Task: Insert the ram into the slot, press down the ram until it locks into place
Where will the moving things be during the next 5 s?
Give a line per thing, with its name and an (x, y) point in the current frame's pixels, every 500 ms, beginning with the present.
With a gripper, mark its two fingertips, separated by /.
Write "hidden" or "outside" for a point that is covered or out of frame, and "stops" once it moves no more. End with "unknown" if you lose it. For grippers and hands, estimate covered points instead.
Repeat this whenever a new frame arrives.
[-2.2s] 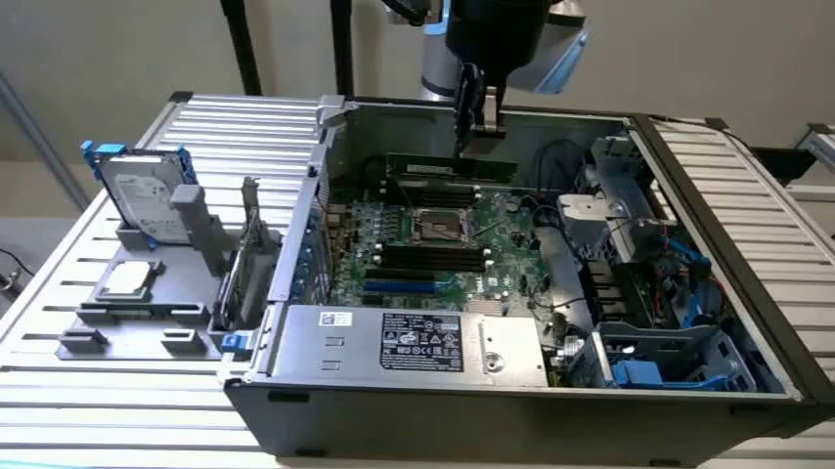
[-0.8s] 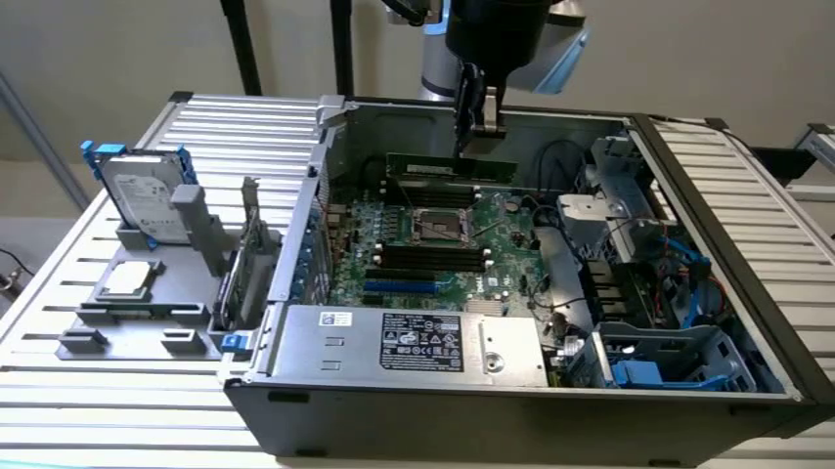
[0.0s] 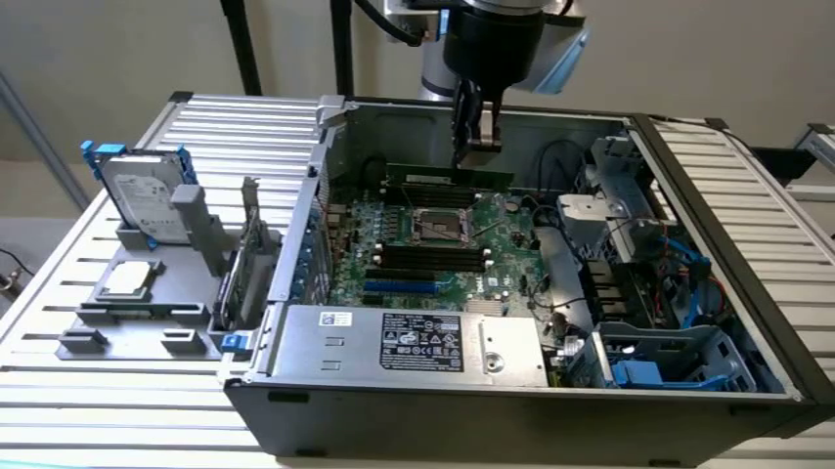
green RAM stick: (450, 179) (449, 185) (447, 191) (445, 197) (444, 203) (443, 209) (443, 214) (441, 220) (440, 226) (440, 232) (439, 236)
black robot gripper: (454, 172)/(454, 167) (452, 178)/(452, 173) (451, 185)/(451, 180) (449, 192)/(449, 186) (448, 198)/(448, 193) (447, 204)/(447, 199) (447, 210)/(447, 205) (445, 216)/(445, 211) (444, 222)/(444, 217) (443, 228)/(443, 222) (443, 233)/(443, 227)

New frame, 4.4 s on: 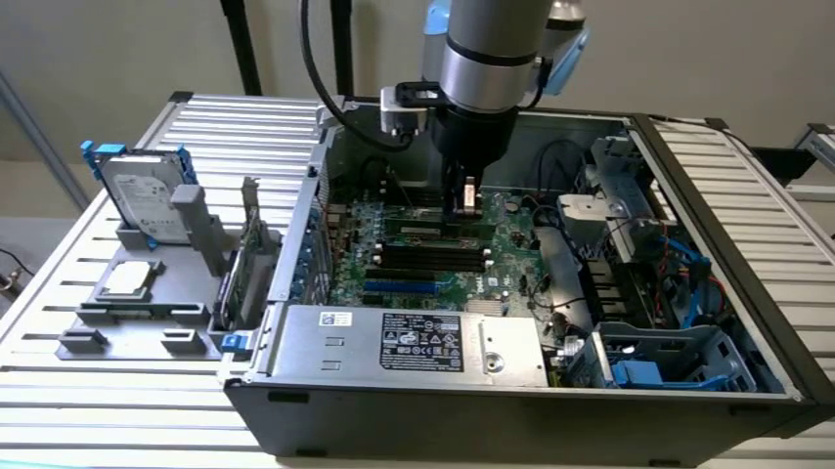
green RAM stick: (440, 231) (439, 235) (438, 240) (436, 244) (435, 248) stops
black robot gripper: (444, 227)/(444, 221) (443, 232)/(443, 226) (442, 236)/(442, 231) (441, 240)/(441, 234) (441, 243)/(441, 238) stops

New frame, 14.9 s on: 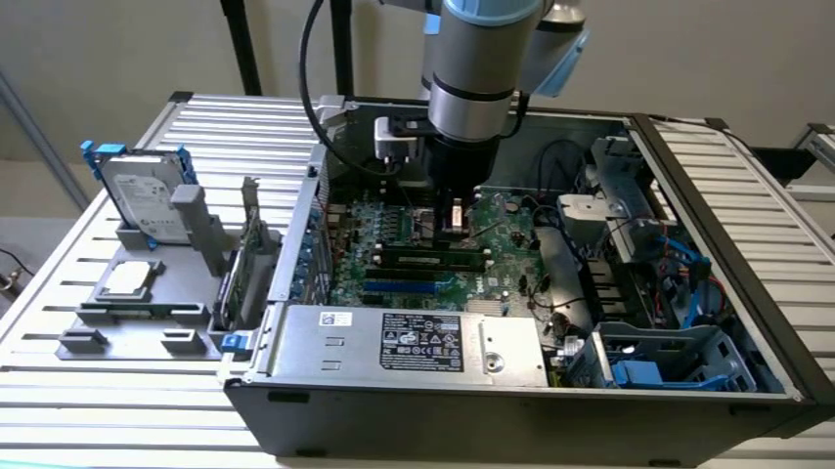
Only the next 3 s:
black robot gripper: (436, 242)/(436, 238) (435, 245)/(435, 241) (434, 247)/(434, 243) (434, 249)/(434, 245) (433, 251)/(433, 248) (434, 238)/(434, 234) (436, 225)/(436, 221)

